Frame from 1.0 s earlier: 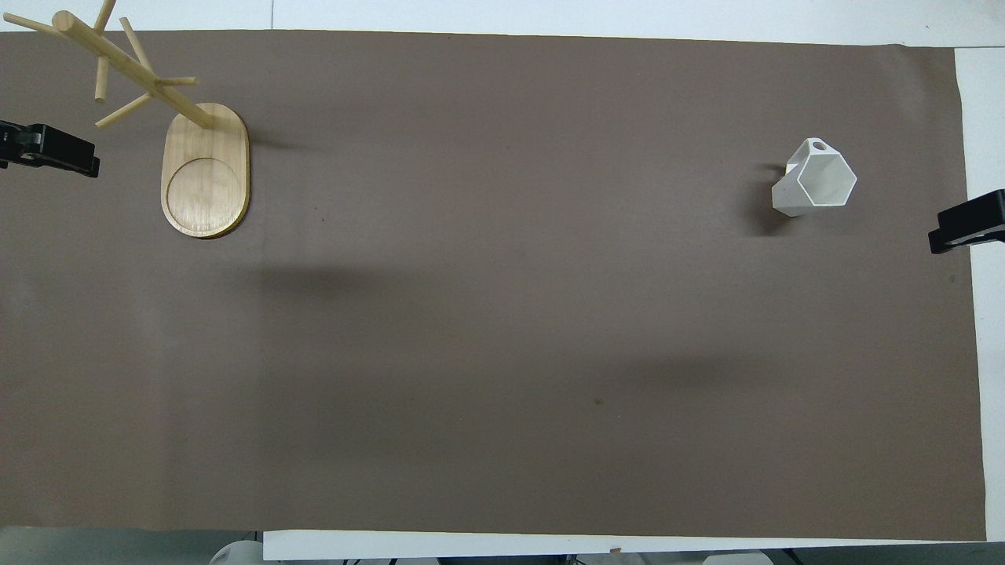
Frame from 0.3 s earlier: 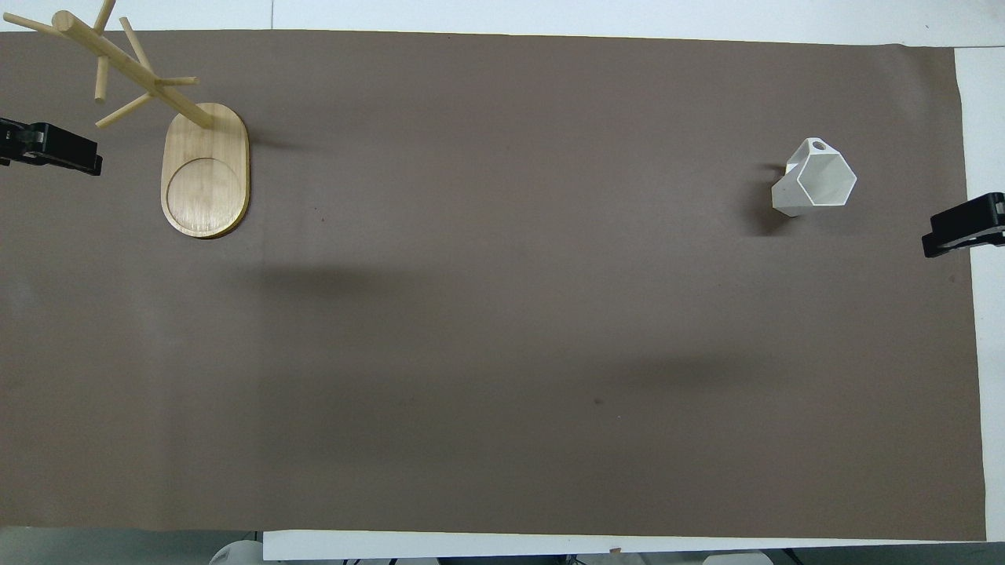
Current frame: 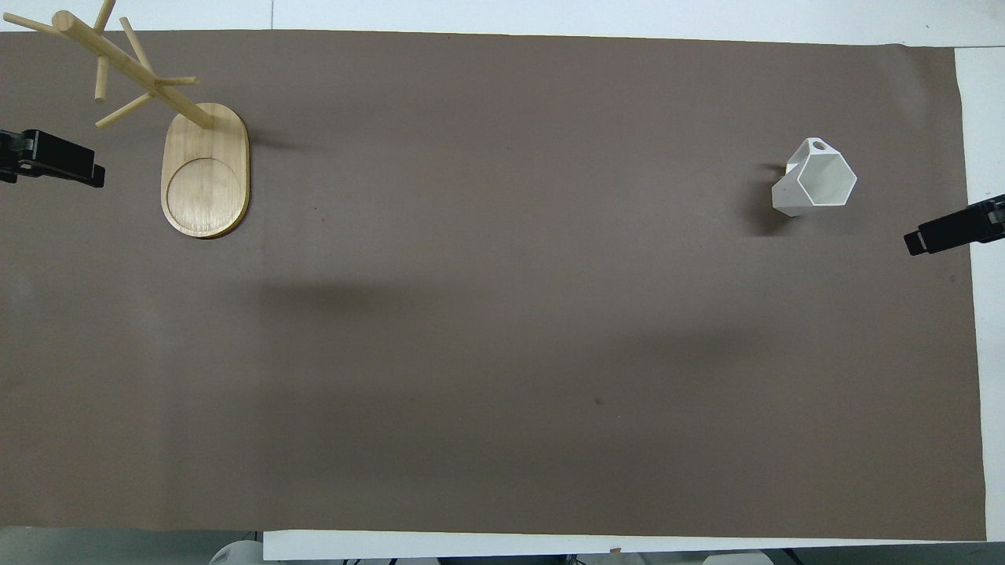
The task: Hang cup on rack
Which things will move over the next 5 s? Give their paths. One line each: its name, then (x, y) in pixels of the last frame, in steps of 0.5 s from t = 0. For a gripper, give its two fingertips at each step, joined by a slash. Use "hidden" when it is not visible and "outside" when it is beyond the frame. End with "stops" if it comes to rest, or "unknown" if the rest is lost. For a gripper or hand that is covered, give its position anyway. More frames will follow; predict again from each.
white hexagonal cup: (813, 179) (813, 179) (813, 179) (813, 179) (813, 179) (812, 180) (797, 184) (708, 158) (539, 157) (454, 178) (465, 192)
robot's left gripper: (92, 176)/(10, 172) (78, 195)/outside (79, 195)/outside (78, 195)/outside (80, 196)/outside (92, 197)/(11, 197) (107, 197)/(26, 197) (106, 194)/(24, 199) (266, 167)/(184, 176) (425, 187)/(350, 193) (442, 193)/(389, 202)
robot's right gripper: (990, 224)/(913, 244) (949, 186)/(920, 237) (906, 164)/(899, 219) (847, 170)/(846, 222) (829, 158)/(828, 211) (804, 169)/(805, 223) (778, 178)/(780, 223) (674, 146)/(681, 192) (479, 138)/(477, 188) (446, 171)/(437, 222) (457, 183)/(448, 235)

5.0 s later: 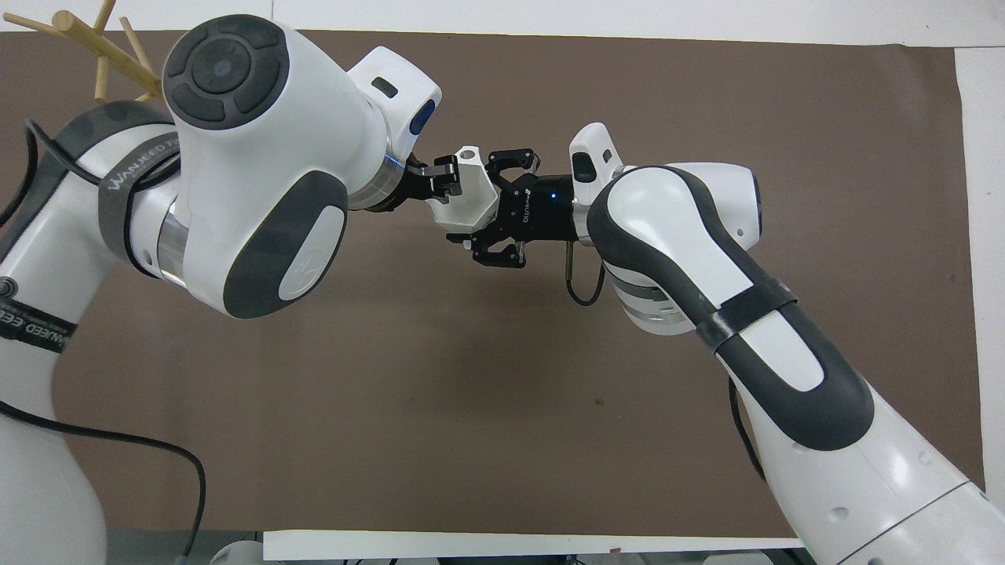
white hexagonal cup: (465, 191) (468, 196) (471, 190) (470, 186) (469, 180) (423, 158) (277, 87) (245, 92) (220, 103) (210, 110) (202, 102)
robot's left gripper: (441, 192)/(387, 201) (440, 216)/(432, 218) (442, 210)/(436, 212) (440, 205)/(436, 206) (441, 196)/(437, 197) (388, 170)/(384, 171) (248, 110)/(246, 112) (217, 119)/(215, 121) (188, 128)/(186, 131) (177, 140)/(176, 143) (179, 133)/(169, 149)
robot's right gripper: (457, 183)/(448, 235) (460, 188)/(451, 238) (464, 182)/(455, 233) (469, 176)/(457, 239) (477, 171)/(466, 234) (523, 167)/(522, 234) (678, 173)/(682, 238) (854, 188)/(834, 238) (985, 211)/(918, 237) outside/(954, 254) outside/(943, 256)

